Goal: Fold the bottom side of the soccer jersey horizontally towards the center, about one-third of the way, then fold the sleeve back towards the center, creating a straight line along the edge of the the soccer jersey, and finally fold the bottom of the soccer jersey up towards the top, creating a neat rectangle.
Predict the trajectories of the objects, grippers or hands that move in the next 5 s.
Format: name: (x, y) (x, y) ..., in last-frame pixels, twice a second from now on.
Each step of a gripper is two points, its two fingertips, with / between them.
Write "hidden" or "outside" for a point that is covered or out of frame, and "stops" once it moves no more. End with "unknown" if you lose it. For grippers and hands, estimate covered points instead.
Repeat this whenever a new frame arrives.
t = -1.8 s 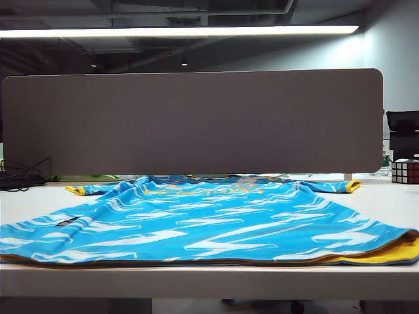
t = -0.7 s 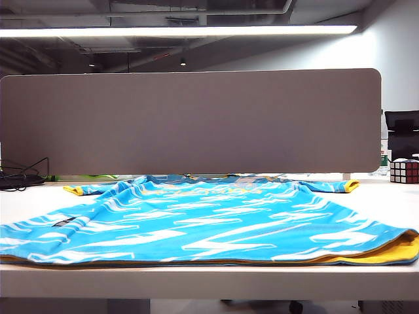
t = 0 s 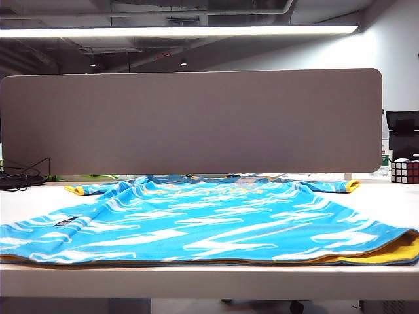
blue and yellow soccer jersey: (211, 224) (211, 224) (211, 224) (210, 224) (209, 224) (209, 224) (208, 224) (210, 216) (212, 194) (210, 141) (215, 179)
robot's left gripper: outside outside outside/(12, 213) outside/(7, 225) (9, 252)/(44, 228) (14, 254)/(40, 235) (16, 260)/(39, 240) (30, 253)/(32, 251) outside outside (88, 121)/(89, 120)
robot's right gripper: outside outside (409, 202)/outside (389, 218)/outside (350, 224)/(385, 254) (350, 224)/(385, 254) (350, 224)/(385, 254) (374, 246)/(376, 247) outside outside (350, 121)/(351, 122)

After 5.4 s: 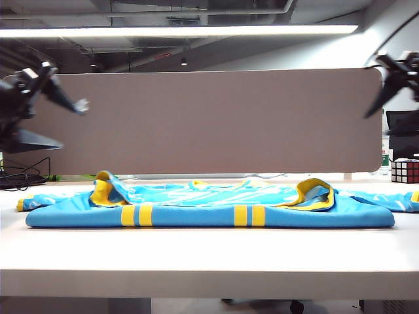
robot's left gripper: (68, 145)/(88, 115) outside/(31, 157) (16, 208)/(47, 185) (55, 206)/(80, 188) (72, 190)/(73, 190) (127, 129)/(128, 128) (132, 205)/(137, 203) (109, 154)/(135, 140) (26, 177)/(65, 158) (6, 234)/(48, 200) (28, 236)/(65, 197)
robot's right gripper: (368, 120)/(389, 135) outside outside (384, 195)/(413, 211) (398, 202)/(400, 202) (324, 152)/(326, 152) (294, 203)/(298, 205) (301, 130)/(321, 140) (386, 136)/(414, 153) (413, 205)/outside (386, 207)/(417, 236)

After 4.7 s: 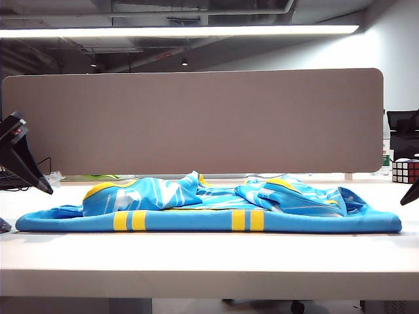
blue and yellow soccer jersey: (211, 207) (211, 207) (210, 207) (209, 208) (207, 184) (205, 157) (204, 172) (208, 190) (212, 199) (215, 204) (215, 204)
robot's left gripper: (10, 235)/(51, 201) (41, 236)/(76, 199) (63, 238)/(96, 205) (75, 232)/(77, 231) (23, 209)/(25, 208) outside (9, 109)/(11, 107) (91, 146)/(92, 145) (83, 176)/(97, 167) (67, 152)/(79, 143) (23, 73)/(24, 72)
robot's right gripper: (412, 206)/outside (364, 206)/(393, 235) (342, 208)/(367, 234) (352, 221)/(354, 223) (375, 175)/(377, 177) outside (394, 110)/(396, 111) (336, 161)/(337, 162) (316, 137)/(331, 149) (304, 140)/(308, 143) (351, 75)/(352, 76)

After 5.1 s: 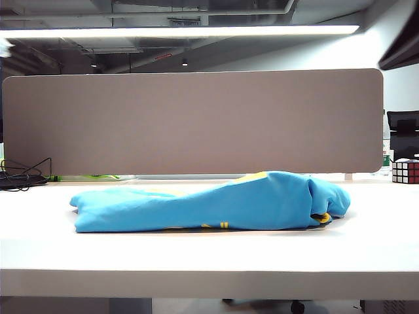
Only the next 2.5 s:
robot's right gripper: (387, 68)/(388, 68) outside outside outside outside outside

